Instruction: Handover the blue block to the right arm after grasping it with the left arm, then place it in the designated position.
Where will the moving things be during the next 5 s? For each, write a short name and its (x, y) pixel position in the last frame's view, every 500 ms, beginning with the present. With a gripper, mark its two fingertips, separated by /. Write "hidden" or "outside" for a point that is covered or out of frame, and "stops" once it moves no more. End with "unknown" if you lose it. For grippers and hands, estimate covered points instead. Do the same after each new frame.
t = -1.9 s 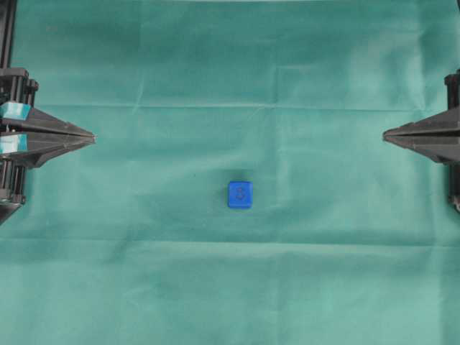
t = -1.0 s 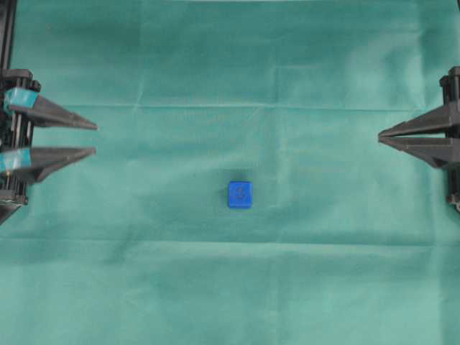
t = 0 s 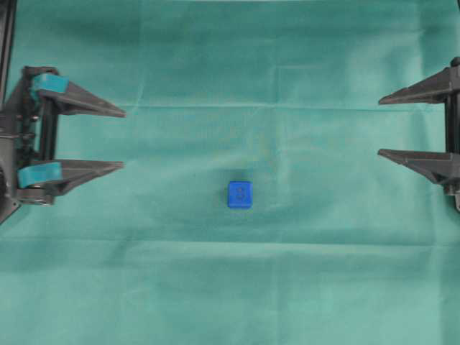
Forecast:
robot's left gripper: (125, 103)/(118, 173) (212, 105)/(209, 175) (257, 110)/(257, 179) (253, 123)/(254, 188) (250, 129)/(250, 192) (250, 129)/(250, 193) (250, 129)/(250, 193) (249, 129)/(249, 192) (246, 138)/(246, 198) (250, 157)/(251, 210) (255, 165)/(255, 215)

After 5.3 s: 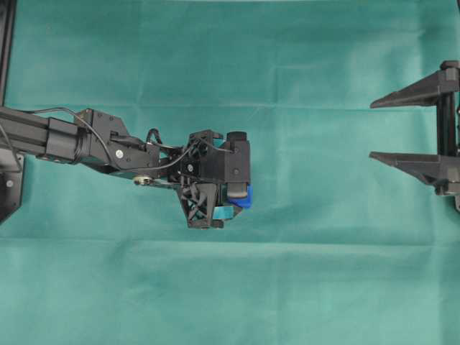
blue block: (240, 195) (240, 195) (239, 192) (239, 193) (238, 176) (233, 161) (225, 149) (224, 147) (224, 147) (222, 145) (220, 144)
robot's left gripper: (256, 169)/(257, 217) (257, 170)/(258, 218) (252, 186)/(252, 208) (253, 186)/(252, 209) (254, 168)/(254, 195) (245, 142)/(244, 173) (240, 133)/(240, 165) (239, 133)/(239, 165) (239, 134)/(239, 165) (239, 133)/(239, 165) (236, 131)/(235, 163)

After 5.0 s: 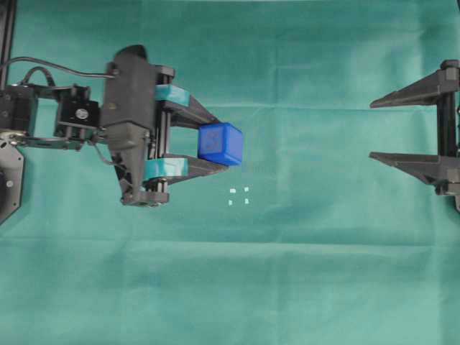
blue block: (220, 144) (206, 135) (203, 132) stops
robot's left gripper: (235, 130)/(234, 162) (219, 119)/(217, 153) stops
robot's right gripper: (378, 163)/(374, 100) (378, 162)/(374, 99) (379, 162)/(375, 98) (378, 161)/(375, 97) (379, 161)/(383, 91) (373, 164)/(385, 116) (374, 165)/(386, 118) (372, 166)/(384, 120) (370, 167)/(381, 122) (338, 170)/(341, 127) (277, 173)/(271, 132)

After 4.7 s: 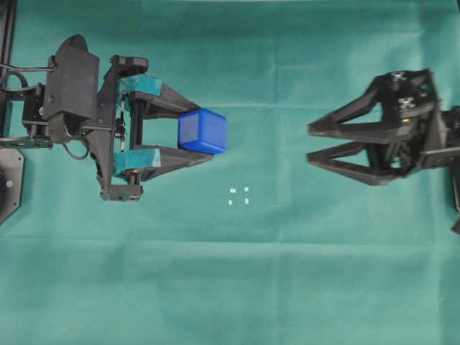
blue block: (203, 131) (202, 131) (202, 131) (201, 131) (202, 130) (218, 129) (237, 128) (250, 130) (258, 136) (265, 134) (270, 129)
robot's left gripper: (218, 118)/(217, 151) (218, 118)/(217, 151) (217, 119)/(217, 152) (216, 120)/(216, 153) (216, 120)/(216, 153) (216, 106)/(214, 176) (191, 104)/(187, 175) stops
robot's right gripper: (316, 170)/(316, 126) (245, 173)/(234, 134) (199, 169)/(180, 133) (197, 160)/(183, 136) (198, 157)/(183, 133) (198, 156)/(184, 131) (234, 158)/(223, 134) (248, 162)/(239, 136) (249, 169)/(240, 132) (257, 157)/(254, 115) (257, 156)/(255, 114)

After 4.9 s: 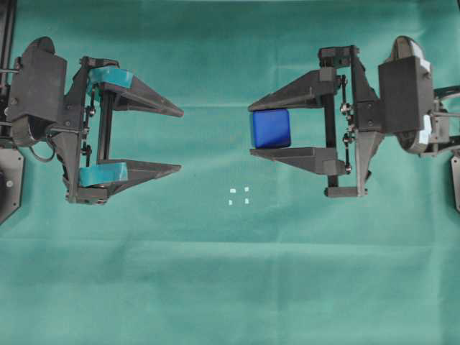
blue block: (270, 129) (270, 129) (270, 129) (270, 129) (271, 129) (283, 139) (295, 150) (290, 158) (279, 168) (267, 178) (251, 187)
robot's right gripper: (257, 156)/(255, 115) (257, 156)/(256, 115) (257, 156)/(256, 114) (257, 156)/(256, 115) (258, 155)/(256, 114) (266, 163)/(267, 124) (283, 176)/(286, 139) (283, 177)/(285, 139) (281, 178)/(284, 141) (256, 201)/(257, 167) (231, 213)/(232, 184)

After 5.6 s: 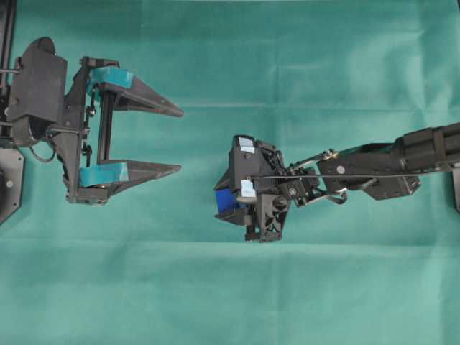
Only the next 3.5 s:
blue block: (229, 198) (229, 198) (229, 197) (240, 198) stops
robot's right gripper: (217, 223)/(217, 196) (217, 223)/(217, 196) (217, 221)/(217, 194) (217, 228)/(218, 186) (220, 210)/(223, 164) (243, 183)/(247, 129) (264, 172)/(266, 113) (273, 171)/(273, 111)

